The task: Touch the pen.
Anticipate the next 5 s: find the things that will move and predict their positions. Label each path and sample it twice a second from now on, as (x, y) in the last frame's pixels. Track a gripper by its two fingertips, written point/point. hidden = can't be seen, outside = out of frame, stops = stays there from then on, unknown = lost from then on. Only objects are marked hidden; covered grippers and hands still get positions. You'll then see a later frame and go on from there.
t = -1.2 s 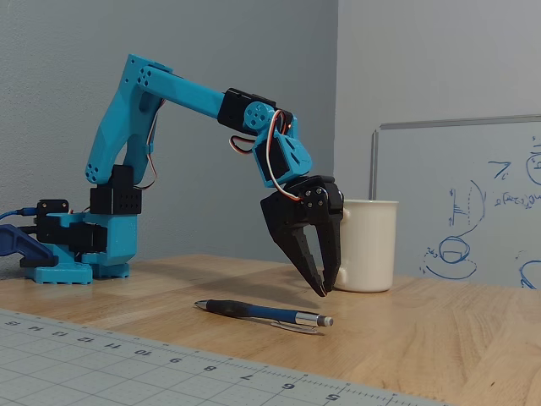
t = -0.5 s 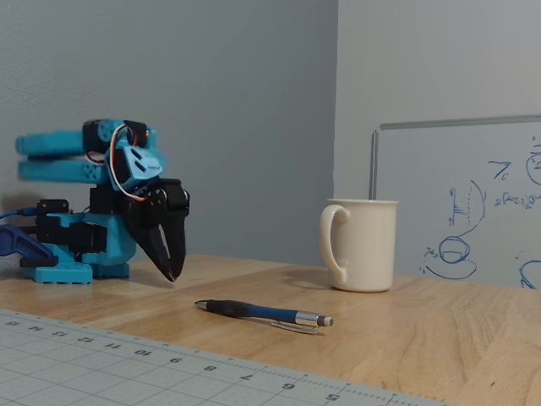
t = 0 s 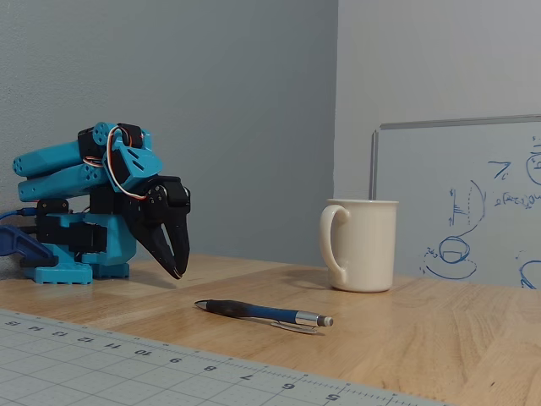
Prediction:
blue and black pen: (263, 313) (263, 313) (263, 313) (263, 313) (263, 313) (233, 320) (210, 326) (209, 326) (210, 324) (212, 321) (220, 318)
black robot gripper: (178, 278)/(182, 275) (197, 221)/(201, 217) (238, 248)/(243, 244) (259, 299)/(264, 295) (257, 303)/(262, 299) (254, 312)/(258, 309) (237, 304)/(241, 301) (203, 286)/(207, 284) (185, 294)/(188, 292) (184, 302)/(187, 300) (183, 306)/(186, 303)

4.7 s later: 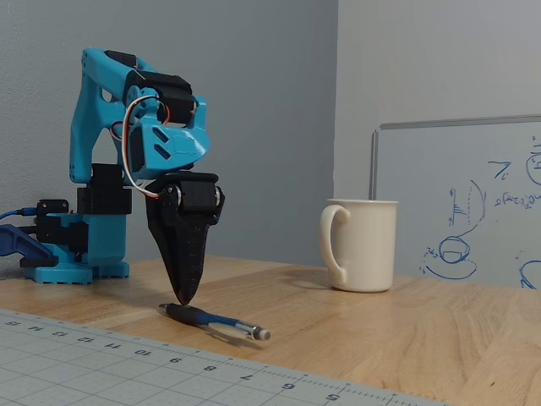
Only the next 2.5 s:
blue and black pen: (213, 320) (225, 316) stops

